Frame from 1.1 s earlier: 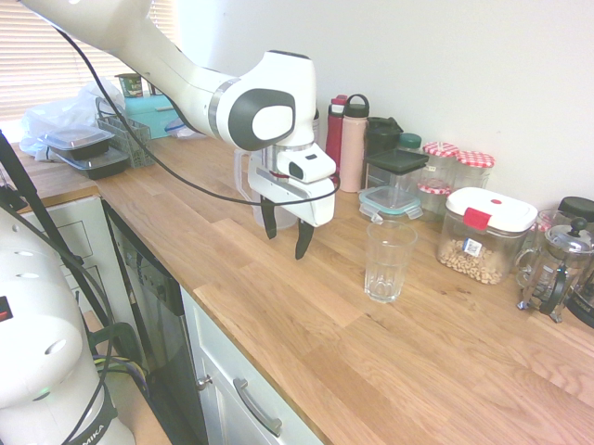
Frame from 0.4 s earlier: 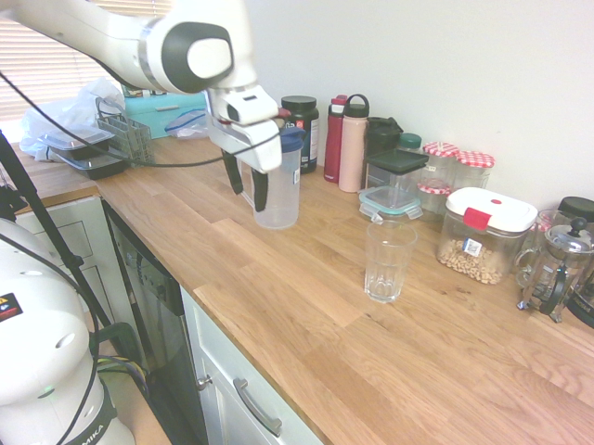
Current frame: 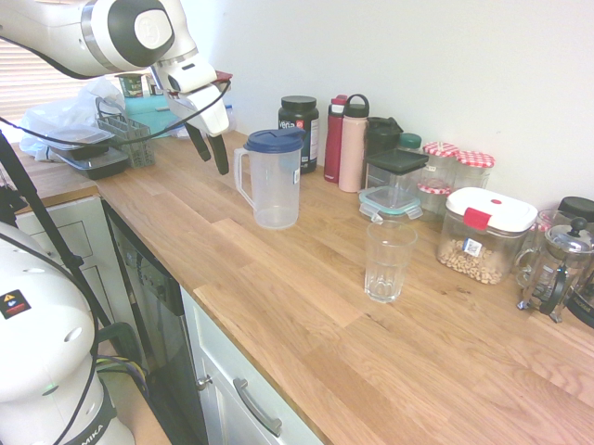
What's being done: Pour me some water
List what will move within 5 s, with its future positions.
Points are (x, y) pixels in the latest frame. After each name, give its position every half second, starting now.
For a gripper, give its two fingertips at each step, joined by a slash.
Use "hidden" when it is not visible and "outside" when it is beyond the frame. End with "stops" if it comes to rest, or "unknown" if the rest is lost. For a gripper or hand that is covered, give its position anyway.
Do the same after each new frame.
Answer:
clear plastic pitcher with blue lid: (273, 178) (273, 178) (273, 178) (273, 178) (272, 176) (266, 180) (254, 183) (242, 188) (273, 235) (349, 245) (421, 251)
gripper: (225, 168)/(208, 157) (246, 170)/(232, 160) (260, 179)/(245, 168) (252, 175)/(243, 169) (248, 172)/(245, 170) (251, 173)/(249, 172) (227, 172)/(224, 171) (218, 180)/(213, 179) (262, 239)/(254, 239) (372, 254)/(363, 254) (426, 215)/(418, 216)

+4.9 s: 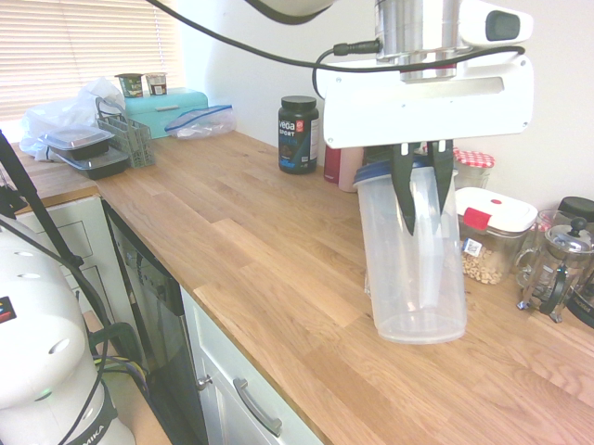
clear plastic pitcher with blue lid: (410, 248) (441, 256) (433, 257) (427, 249) (420, 242) (402, 243) (367, 259) (313, 245) (275, 214) (257, 178) (248, 158)
gripper: (425, 221)/(416, 221) (449, 199)/(440, 201) (431, 197)/(422, 199) (419, 201)/(411, 203) (425, 201)/(418, 203) (409, 204)/(400, 205) (373, 253)/(365, 253) (307, 271)/(300, 270) (248, 191)/(244, 189) (237, 157)/(234, 156) (223, 159)/(220, 157)

